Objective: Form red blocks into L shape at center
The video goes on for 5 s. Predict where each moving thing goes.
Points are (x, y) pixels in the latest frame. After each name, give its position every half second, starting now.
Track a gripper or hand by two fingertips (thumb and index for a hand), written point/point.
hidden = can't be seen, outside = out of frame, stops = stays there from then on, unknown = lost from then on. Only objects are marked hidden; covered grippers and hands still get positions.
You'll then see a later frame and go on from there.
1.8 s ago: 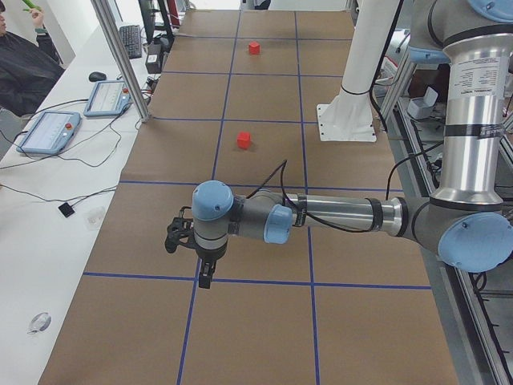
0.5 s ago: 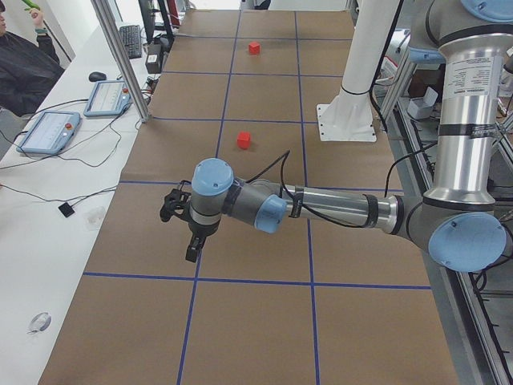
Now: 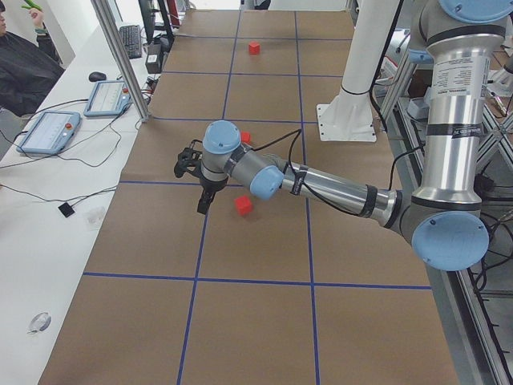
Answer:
red cube: (244, 140) (244, 140) (244, 140) (244, 140) (244, 140) (244, 140) (244, 140) (244, 140) (240, 133) (232, 118) (227, 111)
robot's left gripper: (204, 209)/(215, 186) (221, 163)/(226, 143) (240, 130)/(241, 114) (249, 128)/(250, 114) (241, 132)/(245, 119) (239, 140)/(244, 127) (239, 144)/(243, 132) (243, 146)/(246, 135) (241, 140)/(243, 133) (232, 121)/(233, 113) (227, 116)/(227, 109)
robot's right gripper: (244, 4)/outside (243, 6)/outside (243, 9)/(245, 3) (242, 12)/(244, 5) stops

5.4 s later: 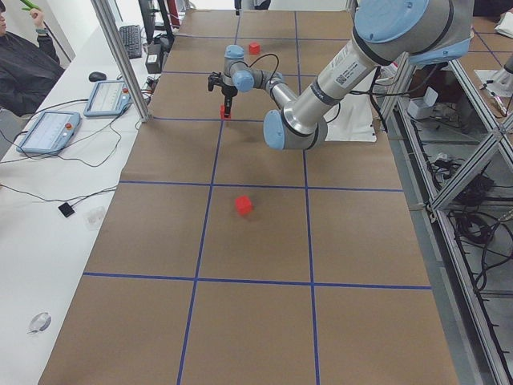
robot's left gripper: (226, 117)/(227, 111) (228, 119)/(229, 112) (230, 119)/(231, 112) (230, 119)/(231, 112) (230, 120)/(232, 111) (226, 116)/(228, 105) (218, 109)/(220, 97) (216, 113)/(218, 100) (215, 115)/(217, 101) stops
robot's right gripper: (239, 15)/(241, 9) (239, 15)/(240, 9) (239, 15)/(240, 9) (239, 15)/(240, 9) (239, 15)/(240, 9) (238, 15)/(240, 9) (241, 20)/(241, 14) (251, 37)/(247, 31) (255, 44)/(250, 38) (257, 48)/(251, 42) (258, 49)/(252, 43)

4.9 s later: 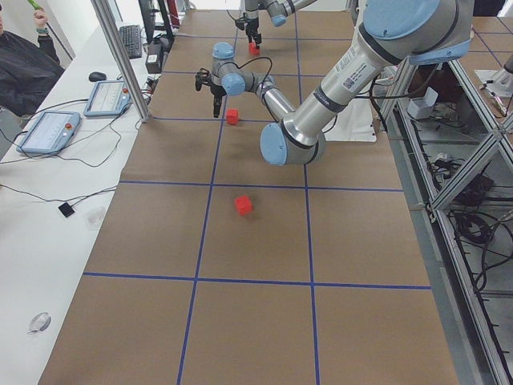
red cube: (254, 48) (254, 48) (254, 48) (254, 48) (253, 48) (249, 46) (241, 42) (235, 43) (238, 62) (243, 82) (259, 102)
robot's left gripper: (216, 117)/(218, 103) (216, 118)/(218, 104) (216, 119)/(218, 105) (216, 119)/(217, 106) (215, 119)/(217, 106) (215, 119)/(217, 106) (215, 120)/(216, 106) (209, 124)/(212, 110) (194, 140)/(199, 126) (188, 154)/(193, 139) (187, 164)/(192, 148)
robot's right gripper: (258, 49)/(251, 43) (258, 49)/(253, 45) (259, 48)/(253, 43) (258, 47)/(252, 43) (258, 47)/(253, 43) (258, 47)/(254, 44) (252, 41)/(249, 39) (234, 42)/(232, 40) (226, 56)/(226, 53) (247, 84)/(248, 79) (263, 105)/(264, 99)

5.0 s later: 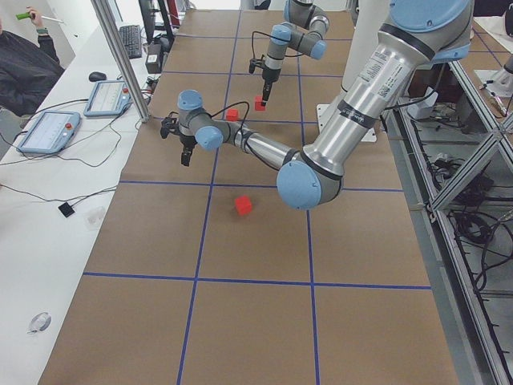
red cube: (260, 103) (254, 109) (250, 112) (246, 114) (242, 115) stops
person's hand: (31, 14)/(30, 10) (41, 14)/(42, 9) (43, 13)/(45, 8) (42, 13)/(44, 8) (41, 12)/(43, 7) (42, 11)/(45, 7) (41, 11)/(43, 6) (38, 12)/(40, 6) (35, 12)/(36, 7) stops
robot's right gripper: (263, 106)/(264, 100) (259, 113)/(260, 106) (251, 116)/(253, 110) (245, 115)/(247, 108) stops

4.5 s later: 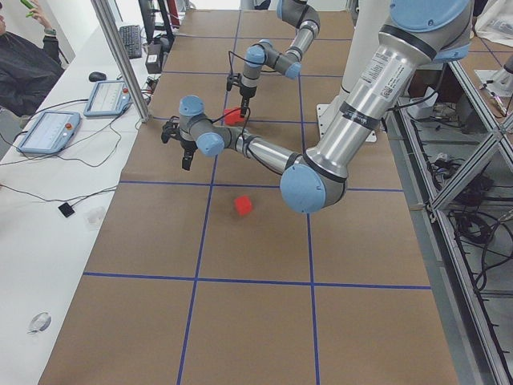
person's hand: (33, 13)/(33, 7) (32, 14)/(33, 8) (31, 14)/(32, 9) (32, 13)/(32, 8) (36, 13)/(38, 7) (42, 14)/(46, 6) (44, 14)/(51, 6) (46, 14)/(53, 6) (47, 14)/(55, 6) (46, 13)/(52, 6) (44, 11)/(48, 5)
robot's left gripper: (188, 169)/(193, 152) (187, 169)/(193, 152) (187, 169)/(193, 152) (187, 169)/(193, 152) (188, 169)/(193, 153) (188, 169)/(193, 153) (188, 169)/(193, 153) (187, 168)/(192, 151) (196, 173)/(202, 155) (218, 196)/(225, 177) (229, 212)/(229, 192)
robot's right gripper: (242, 117)/(243, 110) (242, 117)/(243, 110) (242, 117)/(243, 110) (242, 117)/(243, 110) (242, 117)/(243, 110) (242, 118)/(243, 110) (242, 118)/(244, 108) (238, 115)/(240, 104) (231, 102)/(234, 92) (223, 88)/(227, 79) (219, 80)/(222, 71)

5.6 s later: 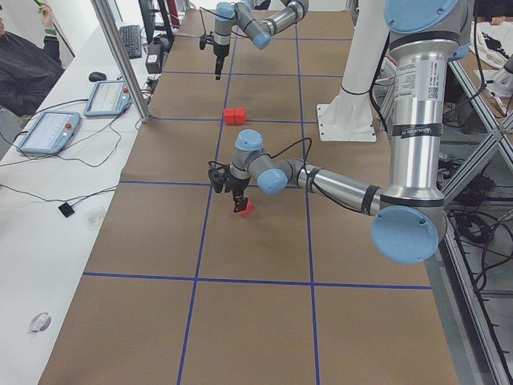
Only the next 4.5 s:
red cube: (243, 205) (243, 205) (243, 205) (243, 205) (243, 205) (243, 205) (244, 197) (236, 177) (225, 152) (214, 128)
person's hand: (42, 10)/(44, 5) (48, 13)/(51, 8) (50, 13)/(55, 10) (52, 13)/(59, 10) (54, 13)/(62, 11) stops
robot's left gripper: (235, 211)/(227, 193) (239, 212)/(231, 195) (241, 210)/(232, 194) (241, 212)/(232, 195) (241, 214)/(233, 198) (241, 214)/(234, 200) (242, 207)/(237, 197) (232, 171)/(226, 163) (212, 135)/(204, 130) (212, 128)/(202, 125)

